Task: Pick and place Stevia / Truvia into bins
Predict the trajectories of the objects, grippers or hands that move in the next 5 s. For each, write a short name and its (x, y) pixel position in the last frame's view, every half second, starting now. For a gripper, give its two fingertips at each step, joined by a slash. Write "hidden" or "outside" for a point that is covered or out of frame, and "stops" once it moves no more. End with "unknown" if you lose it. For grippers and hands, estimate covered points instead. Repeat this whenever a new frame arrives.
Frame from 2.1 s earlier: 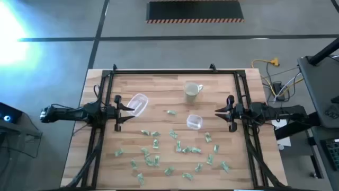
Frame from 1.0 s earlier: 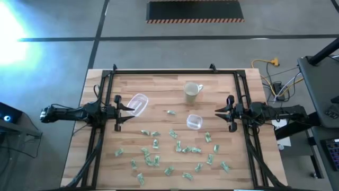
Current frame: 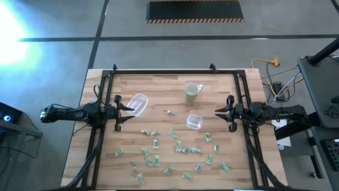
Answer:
robot's left gripper: (135, 111)/(135, 116) (135, 111)/(135, 116) (135, 111)/(135, 116) (135, 111)/(135, 116) (134, 110)/(134, 115) (133, 109)/(132, 113) (137, 109)/(136, 114) (136, 104)/(136, 110) (152, 116)/(151, 122) (155, 128)/(155, 134) (144, 127)/(145, 132)
robot's right gripper: (215, 114)/(215, 112) (215, 114)/(215, 112) (215, 113)/(215, 111) (217, 111)/(217, 109) (215, 114)/(214, 112) (211, 116)/(211, 114) (213, 117)/(213, 114) (219, 110)/(219, 107) (211, 114)/(211, 112) (205, 117)/(205, 114) (201, 119)/(201, 117)

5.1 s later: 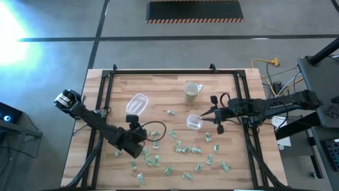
robot's left gripper: (144, 126)/(144, 130) (147, 126)/(147, 131) (146, 127)/(146, 132) (149, 129)/(149, 133) (148, 128)/(148, 133) (147, 131)/(147, 132) (149, 124)/(149, 124) (138, 106)/(138, 106) (134, 103)/(135, 104) (139, 106)/(140, 109) (141, 107)/(143, 111)
robot's right gripper: (200, 119)/(200, 117) (199, 123)/(198, 120) (199, 123)/(198, 121) (199, 123)/(198, 121) (199, 123)/(198, 121) (199, 123)/(198, 121) (199, 123)/(198, 121) (199, 123)/(198, 121) (199, 123)/(198, 121) (203, 130)/(202, 127) (209, 136)/(208, 134)

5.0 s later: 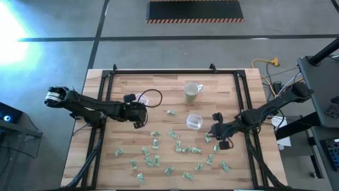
green sweetener packet: (208, 137) (208, 137) (208, 137) (208, 137) (208, 137) (208, 136) (204, 131) (197, 124) (194, 121) (192, 121) (191, 120)
robot's left gripper: (141, 107)/(143, 111) (142, 109)/(143, 113) (142, 109)/(143, 113) (142, 109)/(143, 113) (142, 110)/(143, 114) (142, 110)/(143, 114) (142, 110)/(143, 114) (142, 110)/(143, 114) (142, 110)/(143, 114) (144, 110)/(145, 114) (163, 116)/(163, 120)
robot's right gripper: (209, 136)/(208, 134) (207, 135)/(207, 130) (207, 137)/(207, 131) (207, 137)/(207, 132) (208, 135)/(208, 135) (209, 134)/(209, 134) (204, 125)/(204, 125) (196, 119)/(196, 119) (195, 117)/(195, 117) (195, 119)/(195, 116) (198, 123)/(197, 119)

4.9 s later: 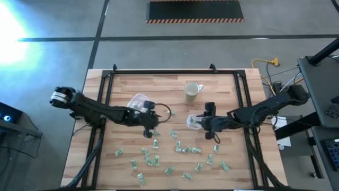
robot's left gripper: (161, 116)/(161, 120) (169, 110)/(169, 114) (169, 109)/(169, 113) (169, 110)/(168, 114) (168, 109)/(168, 109) (168, 108)/(168, 108) (170, 107)/(169, 110) (168, 105)/(168, 109) (168, 107)/(168, 107) (164, 103)/(164, 103) (146, 101)/(146, 101)
robot's right gripper: (197, 121)/(197, 117) (202, 127)/(201, 124) stops

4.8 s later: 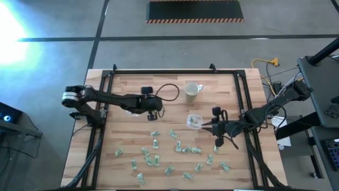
green sweetener packet: (196, 150) (196, 150) (196, 150) (196, 150) (196, 150) (196, 150) (196, 150) (196, 150) (195, 150) (195, 142) (196, 130)
robot's left gripper: (155, 101)/(155, 101) (137, 102)/(137, 102) (135, 103)/(135, 103) (135, 102)/(136, 106) stops
robot's right gripper: (202, 127)/(202, 126) (202, 127)/(202, 126) (202, 128)/(202, 126) (205, 137)/(205, 136) (206, 148)/(205, 146) (201, 151)/(201, 149) (201, 153)/(199, 148) (199, 153)/(198, 148) (198, 151)/(198, 148) (198, 150)/(198, 150) (197, 140)/(197, 140)

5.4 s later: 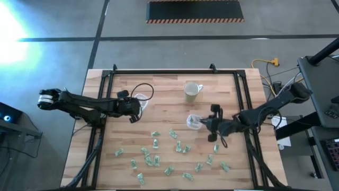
robot's left gripper: (135, 102)/(137, 106) (136, 102)/(137, 106) (136, 102)/(137, 106) (137, 103)/(139, 107) (143, 108)/(144, 112) (156, 125)/(156, 129) (158, 129)/(158, 133) (157, 131)/(157, 136) (158, 133)/(157, 135) (160, 131)/(160, 132) (150, 108)/(150, 108)

